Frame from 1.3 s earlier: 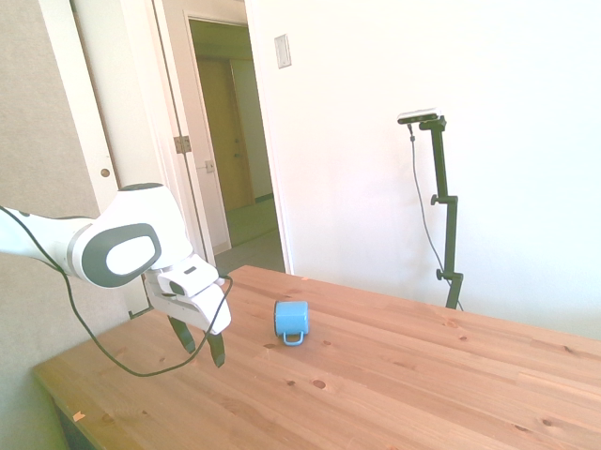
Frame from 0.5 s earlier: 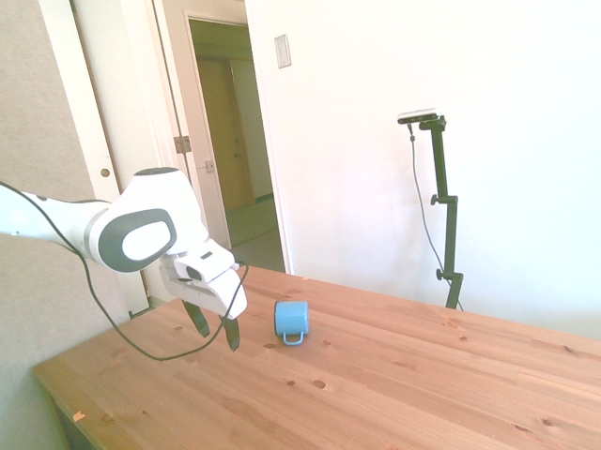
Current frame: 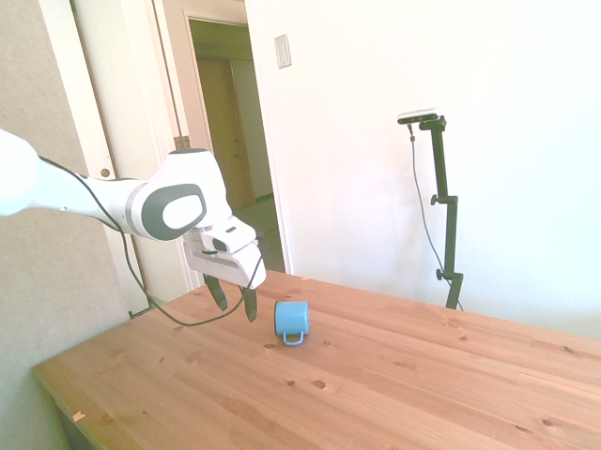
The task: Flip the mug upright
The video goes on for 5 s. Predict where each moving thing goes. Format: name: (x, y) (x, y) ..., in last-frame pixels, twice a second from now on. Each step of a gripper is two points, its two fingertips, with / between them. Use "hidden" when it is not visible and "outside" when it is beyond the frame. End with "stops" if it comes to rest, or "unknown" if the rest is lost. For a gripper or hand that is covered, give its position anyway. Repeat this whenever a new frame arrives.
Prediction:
gripper: (254, 318)/(229, 307) (258, 293)/(235, 285) (276, 286)/(253, 279) (280, 285)/(261, 283) (279, 283)/(266, 286) (274, 281)/(268, 290) (271, 283)/(263, 298) (268, 285)/(264, 294) (266, 287)/(264, 301) (266, 285)/(269, 301) (251, 280)/(257, 300)

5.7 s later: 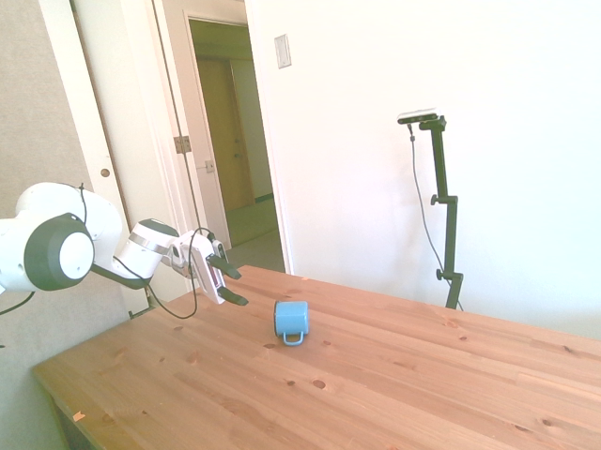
gripper: (240, 277)/(248, 300) (251, 285)/(256, 308) (261, 282)/(266, 305) (264, 291)/(269, 315) (264, 285)/(269, 308) (259, 290)/(266, 310) (259, 291)/(264, 314) (258, 285)/(262, 310) (265, 284)/(269, 309) (273, 290)/(276, 315) (283, 291)/(284, 316)

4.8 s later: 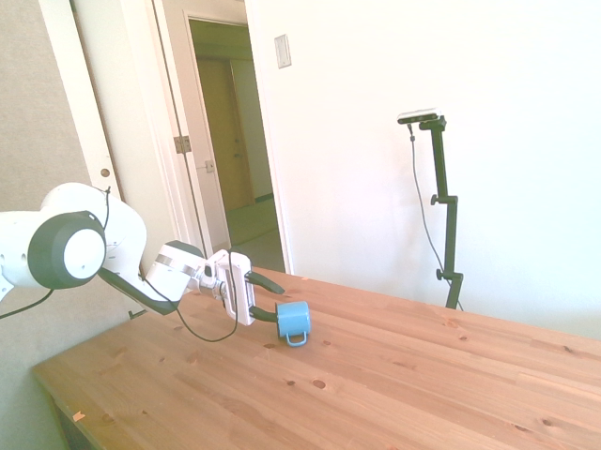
blue mug: (293, 322) (293, 322) (293, 322) (293, 322) (293, 322) (293, 322) (290, 322) (289, 322) (286, 319) (282, 315) (278, 312)
gripper: (283, 292)/(284, 317) (283, 289)/(284, 314) (289, 293)/(290, 318) (284, 293)/(286, 318) (290, 295)/(291, 319) (289, 299)/(290, 315) (290, 309)/(291, 312) (291, 309)/(291, 309) (288, 305)/(288, 305) (283, 298)/(283, 298) (281, 300)/(281, 300)

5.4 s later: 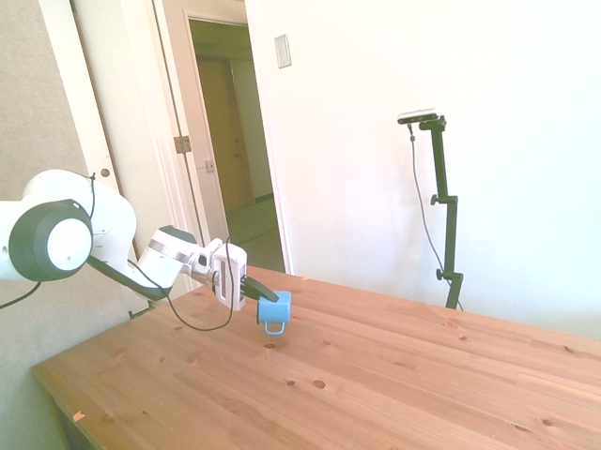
blue mug: (274, 310) (272, 311) (269, 312) (264, 310) (254, 303) (244, 295) (238, 291) (237, 297) (234, 307) stops
gripper: (277, 299)/(277, 299) (271, 294)/(271, 294) (270, 296)/(270, 296) (276, 303)/(276, 303) (269, 301)/(269, 301) (250, 258)/(250, 258) (252, 274)/(252, 274) (254, 290)/(254, 290) (253, 299)/(253, 299) (256, 306)/(256, 306) (257, 305)/(257, 305)

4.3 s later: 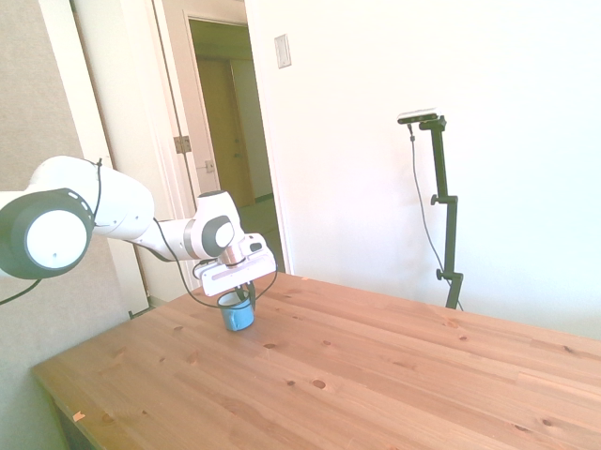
gripper: (254, 308)/(254, 308) (257, 305)/(257, 305) (258, 305)/(258, 305) (259, 304)/(259, 304) (265, 301)/(256, 305) (272, 291)/(246, 303) (248, 275)/(221, 289) (229, 278)/(201, 293) (234, 287)/(203, 302) (218, 323)/(183, 341) (203, 341)/(166, 361)

